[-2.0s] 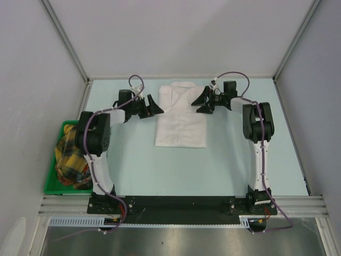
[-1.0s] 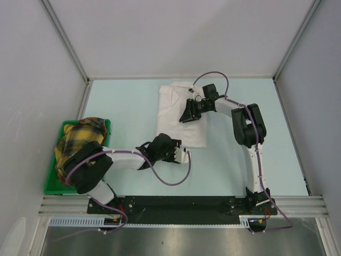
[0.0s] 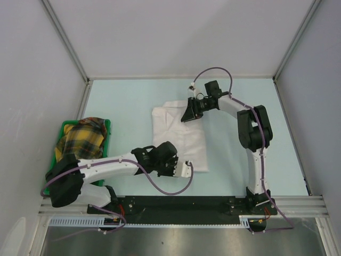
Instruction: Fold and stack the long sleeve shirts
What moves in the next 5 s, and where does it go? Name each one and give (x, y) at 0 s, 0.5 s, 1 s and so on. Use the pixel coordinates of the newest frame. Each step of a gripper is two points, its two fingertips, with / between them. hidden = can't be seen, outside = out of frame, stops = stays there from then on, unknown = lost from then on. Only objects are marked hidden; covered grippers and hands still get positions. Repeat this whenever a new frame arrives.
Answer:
white shirt: (179, 138) (180, 150) (182, 153) (181, 153) (181, 153) (181, 153) (181, 153) (181, 153) (180, 147) (178, 140) (177, 137)
robot's left gripper: (173, 170)/(173, 170) (174, 181)/(174, 181) (176, 175)/(176, 175) (174, 158)/(174, 158) (171, 147)/(172, 149) (158, 140)/(162, 145) (158, 147)/(162, 151) (158, 152)/(159, 152) (157, 140)/(157, 140) (155, 129)/(155, 129) (153, 126)/(153, 126)
robot's right gripper: (181, 121)/(183, 121) (178, 145)/(179, 144) (183, 167)/(183, 166) (180, 151)/(181, 150) (202, 129)/(206, 129) (203, 139)/(207, 136) (202, 144)/(204, 142) (203, 144)/(203, 144) (202, 130)/(202, 130) (197, 117)/(197, 117) (194, 116)/(194, 116)

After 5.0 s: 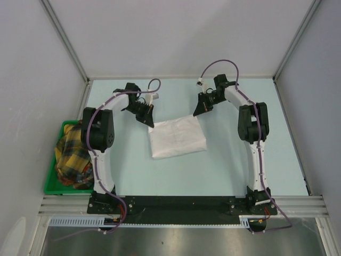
robot's left gripper: (153, 127)/(153, 127) (149, 125)/(153, 127) (145, 139)/(153, 137) (153, 135)/(154, 134) (153, 129)/(157, 127) (158, 139)/(164, 140) (162, 148)/(168, 144) (163, 144)/(169, 145) (158, 153)/(164, 148) (172, 137)/(179, 135) (151, 140)/(159, 134)
robot's right gripper: (194, 115)/(194, 115) (193, 115)/(196, 115) (200, 117)/(207, 120) (200, 125)/(200, 126) (203, 119)/(206, 122) (196, 120)/(200, 122) (192, 137)/(196, 143) (190, 131)/(195, 134) (193, 139)/(198, 146) (179, 121)/(184, 126) (198, 118)/(203, 125)

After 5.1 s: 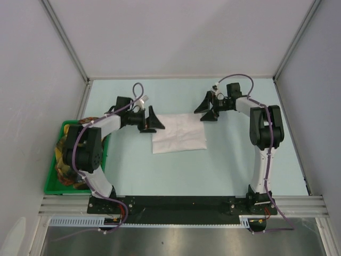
white shirt: (178, 133) (178, 133) (178, 133) (179, 133) (181, 132) (183, 131) (183, 133) (179, 129) (167, 108) (178, 120) (185, 135)
robot's left gripper: (157, 131)/(165, 128) (156, 121)/(165, 116) (138, 118)/(149, 117) (138, 120)/(148, 122) (148, 114)/(158, 121) (161, 120)/(169, 120) (170, 127)/(174, 125) (174, 131)/(174, 131) (158, 95)/(158, 95) (181, 134)/(181, 134) (199, 142)/(207, 153)
robot's right gripper: (194, 113)/(200, 120) (185, 110)/(190, 117) (199, 114)/(206, 118) (201, 149)/(205, 152) (210, 140)/(210, 140) (214, 134)/(214, 134) (213, 133)/(213, 133) (210, 134)/(212, 133) (220, 124)/(228, 133) (215, 127)/(218, 139) (220, 134)/(223, 148)

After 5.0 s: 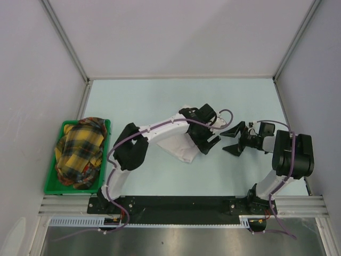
white shirt: (185, 135) (185, 135) (186, 135) (187, 135) (189, 137) (188, 137) (190, 133) (195, 133) (197, 144) (176, 154) (175, 155)
robot's left gripper: (198, 141)/(207, 153) (185, 131)/(189, 140) (195, 140)/(196, 149) (195, 145)/(195, 145) (199, 151)/(199, 151) (200, 151)/(200, 151) (165, 118)/(171, 124) (169, 140)/(174, 140) (184, 166)/(184, 166) (156, 144)/(161, 146) (149, 143)/(156, 142)
robot's right gripper: (220, 134)/(223, 147) (207, 136)/(209, 143) (206, 137)/(207, 138) (206, 138)/(207, 138) (207, 137)/(209, 143) (202, 139)/(204, 145) (209, 134)/(209, 134) (212, 133)/(212, 133) (206, 133)/(206, 133) (182, 140)/(182, 139) (200, 127)/(206, 127)

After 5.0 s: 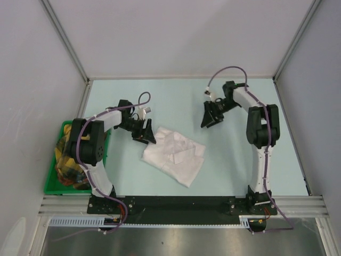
white shirt: (175, 155) (177, 153) (181, 149) stops
robot's left gripper: (149, 143)/(156, 142) (150, 150)/(154, 149) (154, 156)/(159, 155) (149, 146)/(155, 145) (153, 152)/(155, 151) (150, 156)/(156, 153) (154, 161)/(158, 159) (157, 162)/(160, 160) (154, 166)/(156, 165) (157, 156)/(163, 156) (157, 162)/(162, 157)
robot's right gripper: (200, 127)/(206, 128) (198, 145)/(198, 145) (200, 124)/(205, 125) (206, 141)/(211, 144) (204, 144)/(205, 144) (206, 140)/(211, 143) (209, 152)/(213, 155) (203, 148)/(205, 150) (199, 153)/(201, 155) (196, 147)/(199, 149) (196, 154)/(200, 159)

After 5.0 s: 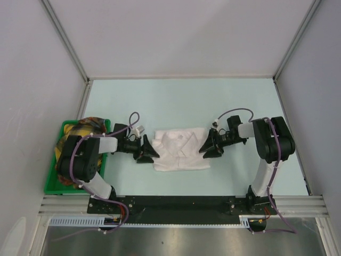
white shirt: (181, 149) (181, 149) (181, 149) (181, 149) (181, 148) (180, 146) (170, 128) (136, 99) (120, 95) (113, 96) (113, 96)
robot's left gripper: (154, 161)/(159, 156) (141, 154)/(148, 147) (138, 156)/(147, 149) (141, 159)/(150, 150) (149, 156)/(157, 147) (161, 149)/(162, 147) (155, 122)/(155, 122) (122, 95)/(122, 95) (103, 92)/(103, 92) (88, 89)/(98, 87) (115, 72)/(131, 76)
robot's right gripper: (199, 152)/(202, 157) (166, 157)/(168, 154) (158, 173)/(158, 168) (159, 165)/(159, 165) (158, 160)/(158, 160) (158, 158)/(158, 158) (171, 158)/(178, 142) (185, 151)/(195, 137) (188, 146)/(198, 134) (190, 144)/(200, 132) (216, 115)/(230, 112)

